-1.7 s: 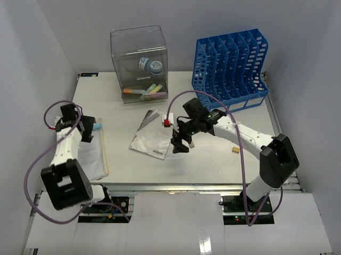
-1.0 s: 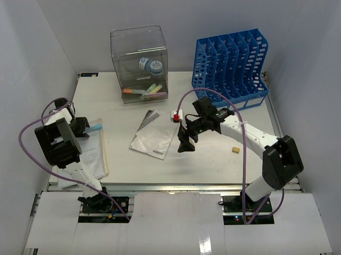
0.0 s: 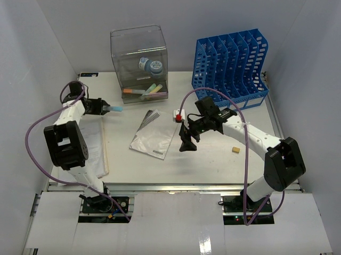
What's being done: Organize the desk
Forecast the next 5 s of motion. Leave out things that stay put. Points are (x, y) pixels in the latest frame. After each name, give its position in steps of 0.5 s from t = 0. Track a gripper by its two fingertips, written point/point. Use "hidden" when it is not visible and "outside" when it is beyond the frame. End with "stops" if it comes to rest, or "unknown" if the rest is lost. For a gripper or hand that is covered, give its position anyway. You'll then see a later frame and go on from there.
blue highlighter: (112, 108) (130, 97) (139, 92) (139, 92) (139, 92) (139, 92) (139, 92) (139, 92) (139, 92) (139, 91) (138, 84)
upper translucent drawer: (144, 91) (144, 91) (144, 90) (144, 90) (144, 90) (144, 90) (144, 90) (144, 90) (144, 90) (144, 89) (143, 82)
robot's left gripper: (109, 110)/(109, 106) (132, 86)/(132, 82) (134, 92)/(134, 80) (124, 89)/(132, 81) (126, 122)/(138, 125) (130, 119)/(140, 126) (132, 122)/(143, 128) (131, 122)/(142, 128) (131, 110)/(131, 110) (140, 103)/(140, 103) (144, 95)/(144, 93)
robot's right gripper: (179, 150)/(179, 135) (181, 148)/(181, 134) (182, 148)/(182, 133) (191, 147)/(191, 134) (200, 129)/(205, 123) (217, 119)/(223, 114) (221, 119)/(227, 114) stops

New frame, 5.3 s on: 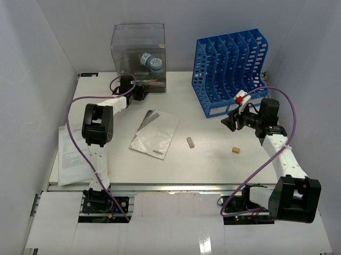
lower translucent drawer: (144, 84) (144, 83) (144, 83) (144, 83) (144, 83) (144, 83) (144, 83) (144, 83) (144, 85) (143, 90) (143, 93)
robot's left gripper: (147, 92)/(147, 89) (147, 88)/(148, 82) (141, 96)/(145, 87) (133, 97)/(139, 92) (139, 95)/(142, 89) (141, 93)/(142, 89) (143, 92)/(143, 89) (144, 87)/(144, 86) (143, 91)/(143, 91) (138, 104)/(140, 96) (119, 97)/(132, 93)
robot's right gripper: (221, 120)/(227, 114) (222, 120)/(229, 113) (221, 130)/(230, 118) (222, 137)/(232, 125) (219, 139)/(229, 124) (219, 138)/(229, 123) (219, 138)/(229, 123) (219, 138)/(229, 123) (219, 138)/(229, 123) (220, 143)/(230, 129) (231, 156)/(240, 143)

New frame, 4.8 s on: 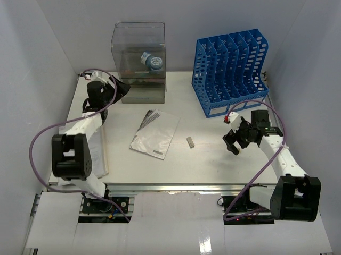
yellow eraser: (235, 150) (235, 150) hidden hidden hidden hidden (159, 96) stops
gray eraser: (190, 142) (190, 142) (190, 142) (190, 142) (190, 142) (190, 142) (190, 142) hidden hidden hidden (149, 104)
robot's left gripper: (120, 93)/(130, 86) (123, 122)/(135, 119) (120, 119)/(133, 119) (118, 116)/(133, 117) (118, 116)/(132, 117) (128, 117)/(140, 120) (167, 136)/(174, 138) (190, 144)/(204, 144) (187, 143)/(196, 142) (185, 142)/(188, 141) (147, 103)/(149, 100)
robot's right gripper: (228, 149)/(238, 136) (234, 158)/(239, 145) (234, 150)/(234, 148) (172, 110)/(172, 107) (152, 89)/(153, 86) (156, 100)/(164, 87) (197, 111)/(202, 102) (219, 133)/(232, 123) (222, 130)/(236, 121) stops

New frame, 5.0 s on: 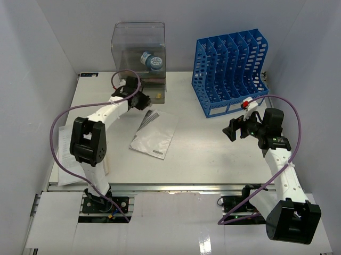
lower translucent drawer: (143, 93) (143, 93) (143, 93) (143, 93) (143, 88) (144, 84) stops
yellow eraser: (159, 96) (159, 96) (159, 96) (159, 96) (159, 91) (160, 87) stops
gray eraser: (149, 104) (150, 97) (150, 98) (150, 98) (151, 93) (152, 88) stops
booklet with curled corner: (155, 134) (155, 134) (155, 134) (155, 134) (155, 134) (155, 134) (155, 134) (155, 134) (157, 138) (165, 152) (171, 161)
robot's left gripper: (148, 105)/(150, 102) (147, 96)/(147, 89) (143, 96)/(143, 96) (140, 100)/(140, 100) (140, 103)/(141, 101) (141, 93)/(142, 87) (142, 96)/(143, 91) (137, 105)/(146, 102) (149, 116)/(156, 119) (160, 130)/(161, 130) (164, 138)/(165, 138)
robot's right gripper: (223, 129)/(237, 121) (223, 130)/(237, 122) (223, 130)/(237, 122) (223, 131)/(237, 122) (223, 131)/(237, 122) (224, 131)/(237, 123) (223, 132)/(237, 123) (222, 133)/(235, 124) (223, 133)/(235, 123) (221, 134)/(233, 124) (195, 149)/(200, 136)

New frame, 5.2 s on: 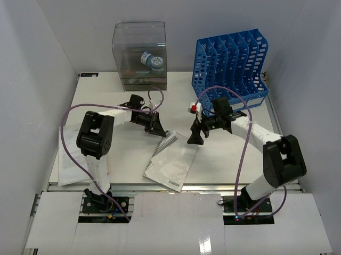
booklet with curled corner: (172, 160) (172, 159) (168, 158) (171, 153) (175, 144) (177, 139) (173, 140) (174, 132) (178, 123) (187, 106) (208, 79)
robot's left gripper: (166, 135)/(166, 135) (167, 133)/(167, 133) (167, 133)/(167, 133) (151, 115)/(160, 117) (161, 128)/(167, 137) (173, 134)/(173, 134) (165, 139)/(165, 139) (165, 132)/(165, 133) (167, 126)/(167, 126) (165, 115)/(170, 121) (140, 99)/(155, 107)
robot's right gripper: (187, 142)/(190, 129) (177, 133)/(176, 120) (172, 139)/(172, 138) (181, 130)/(181, 129) (186, 123)/(186, 121) (188, 123)/(187, 122) (194, 119)/(198, 101) (200, 131)/(205, 120) (187, 126)/(190, 115) (190, 116)/(190, 115) (220, 75)/(220, 74)

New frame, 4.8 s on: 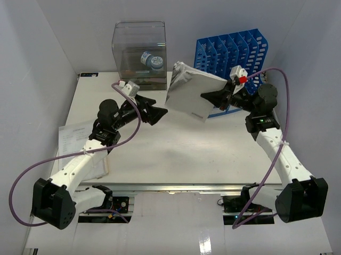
booklet with curled corner: (195, 91) (223, 66) (228, 63) (221, 64) (213, 65) (210, 71) (209, 78) stops
documents in clear sleeve: (82, 151) (82, 151) (82, 151) (82, 151) (82, 151) (82, 151) (82, 151) (82, 151) (82, 151) (85, 150) (91, 147)
robot's left gripper: (156, 101)/(167, 109) (133, 114)/(148, 122) (128, 126)/(144, 132) (127, 127)/(142, 134) (126, 127)/(142, 134) (125, 128)/(141, 134) (117, 132)/(134, 132) (95, 134)/(107, 129) (98, 135)/(102, 134) (100, 133)/(108, 131) (111, 133)/(118, 131)
robot's right gripper: (201, 93)/(202, 92) (228, 70)/(228, 69) (235, 67)/(236, 67) (219, 71)/(219, 71) (210, 69)/(211, 68) (209, 69)/(210, 69) (206, 79)/(222, 71) (200, 121)/(209, 105) (200, 131)/(207, 115) stops

